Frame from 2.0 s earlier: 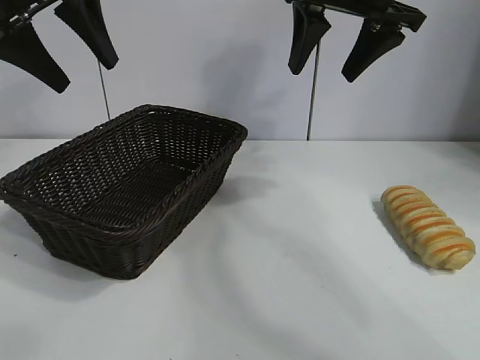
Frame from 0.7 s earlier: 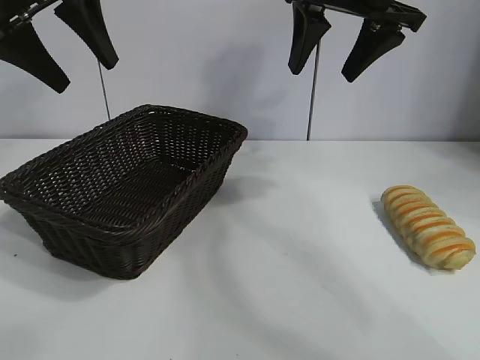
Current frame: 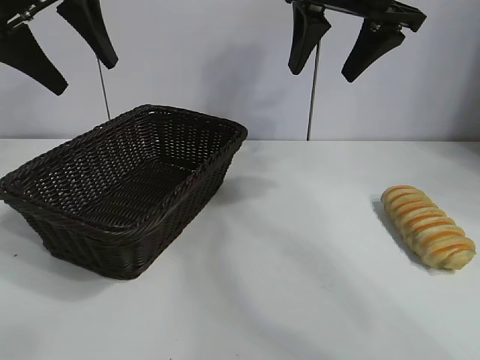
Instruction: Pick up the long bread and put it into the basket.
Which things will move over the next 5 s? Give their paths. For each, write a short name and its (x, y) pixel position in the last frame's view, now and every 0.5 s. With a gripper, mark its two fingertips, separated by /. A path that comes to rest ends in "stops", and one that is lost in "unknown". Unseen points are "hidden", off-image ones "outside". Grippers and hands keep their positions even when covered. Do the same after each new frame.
dark wicker basket: (125, 189) (125, 189) (125, 189) (125, 189) (125, 189) (125, 189) (126, 189) (132, 187) (145, 192) (159, 198) (162, 206)
left gripper: (61, 92)/(113, 65) (29, 99)/(83, 71) (0, 115)/(53, 85) (0, 151)/(61, 115) (5, 210)/(68, 162) (16, 228)/(74, 181) (35, 246)/(83, 208) (57, 237)/(75, 216) (62, 231)/(75, 215) (63, 227)/(76, 213) (46, 225)/(64, 216)

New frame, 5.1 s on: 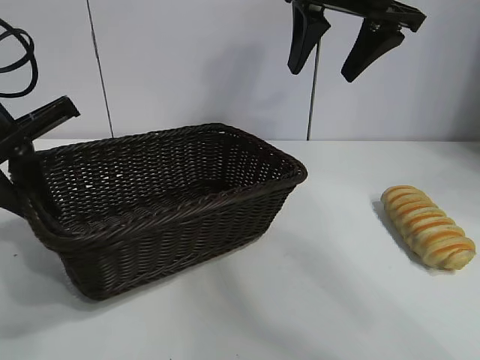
dark wicker basket: (161, 207) (172, 163) (192, 159) (210, 196) (210, 210) stops
left gripper: (41, 225)/(60, 218) (46, 168)/(65, 165) (73, 151)/(91, 149) (94, 177)/(111, 180) (97, 191)/(114, 195) (91, 196)/(126, 194) (72, 179)/(135, 164) (59, 132)/(121, 109) (51, 94)/(112, 64) (66, 100)/(126, 68) (80, 107)/(139, 73)

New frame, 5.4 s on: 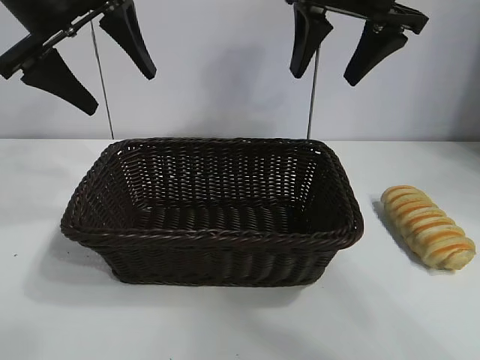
long striped bread: (427, 227) (427, 227) (427, 227) (427, 227) (427, 227) (427, 227) (432, 209) (437, 189) (442, 169) (395, 160) (339, 154)
right gripper: (296, 76)/(350, 84) (333, 100)/(389, 103) (370, 123)/(427, 122) (408, 166)/(467, 158) (408, 184)/(466, 175) (403, 205)/(459, 197) (411, 197)/(458, 187) (419, 185)/(459, 173) (428, 172)/(460, 158) (382, 165)/(414, 151) (325, 158)/(358, 146)

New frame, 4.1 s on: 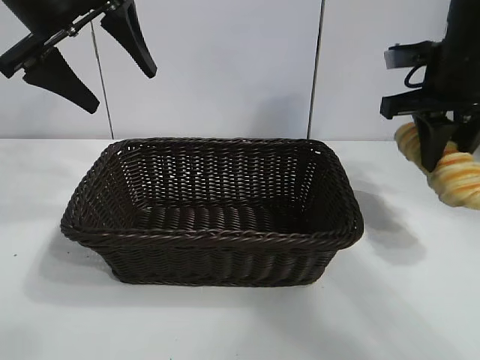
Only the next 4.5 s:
long striped bread: (443, 166) (387, 159) (330, 153) (274, 146) (255, 171) (245, 193) (246, 204) stops
right gripper: (430, 170)/(461, 156) (373, 164)/(405, 150) (316, 157)/(349, 145) (259, 150)/(293, 139) (239, 173)/(275, 163) (225, 182)/(269, 173) (235, 149)/(293, 147) (280, 96)/(338, 100) (318, 83)/(373, 94) (317, 81)/(371, 94)

